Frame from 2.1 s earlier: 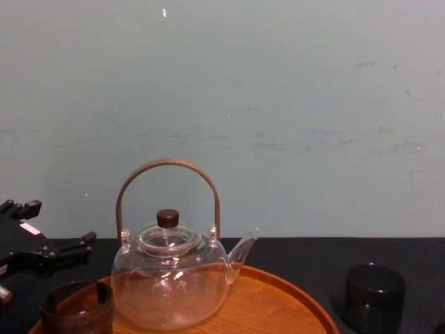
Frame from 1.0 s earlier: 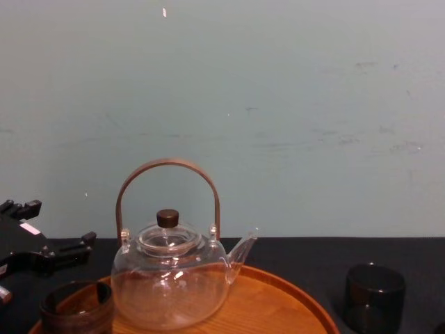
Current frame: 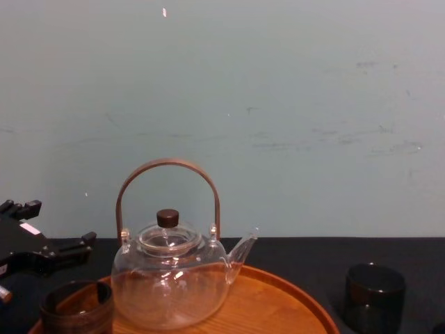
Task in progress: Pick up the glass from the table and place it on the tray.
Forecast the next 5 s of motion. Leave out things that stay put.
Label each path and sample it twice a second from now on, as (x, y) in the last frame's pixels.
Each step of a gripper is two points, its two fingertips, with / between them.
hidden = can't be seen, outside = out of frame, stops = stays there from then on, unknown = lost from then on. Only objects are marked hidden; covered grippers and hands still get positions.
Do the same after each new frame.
dark tinted glass: (440, 329) (439, 327) (438, 324) (390, 312) (342, 300) (293, 301) (263, 311) (257, 320) (255, 328) (252, 330) (252, 331)
right gripper: outside outside outside outside (304, 301)/(337, 260) (273, 310)/(307, 266) (241, 326)/(277, 280) (233, 333)/(269, 300) (231, 333)/(267, 320) (229, 333)/(265, 331) (228, 333)/(264, 333)

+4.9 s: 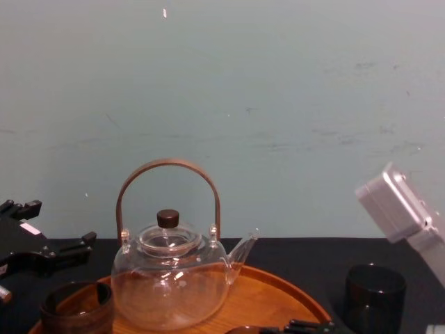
right gripper: (229, 333)/(264, 333) (227, 333)/(265, 333) (228, 333)/(266, 333) (235, 333)/(272, 332) (277, 333)/(313, 332) (336, 333)/(369, 315) (388, 320)/(422, 285) (402, 307)/(443, 284) (393, 314)/(436, 294) (380, 310)/(424, 291) (368, 305)/(411, 285)

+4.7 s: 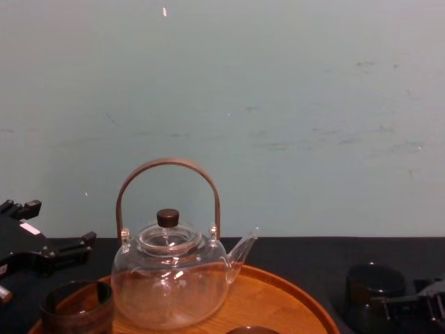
dark tinted glass: (374, 300) (373, 300) (372, 299) (373, 297) (374, 293) (375, 290) (359, 258) (329, 249) (293, 261) (283, 276) (279, 288)
right gripper: (375, 307)/(419, 287) (363, 305)/(406, 284) (351, 302)/(394, 282) (347, 299)/(389, 279) (349, 295)/(389, 275) (350, 290)/(389, 271) (335, 259)/(374, 239) (307, 252)/(343, 229) (272, 266)/(306, 239) (263, 283)/(295, 253) (259, 296)/(290, 265)

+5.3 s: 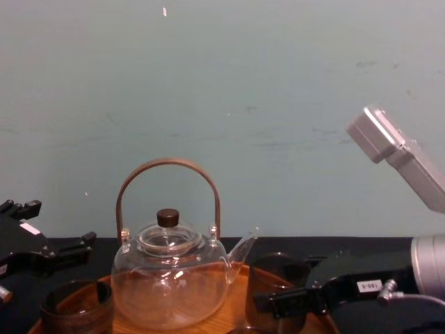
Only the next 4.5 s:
dark tinted glass: (277, 294) (278, 301) (277, 304) (277, 307) stops
right gripper: (258, 303)/(288, 272) (257, 310)/(288, 279) (259, 309)/(290, 278) (260, 309)/(292, 277) (261, 309)/(293, 276) (298, 296)/(330, 263) (369, 259)/(402, 230) (397, 224)/(444, 205) (400, 243)/(444, 224) (400, 241)/(444, 223)

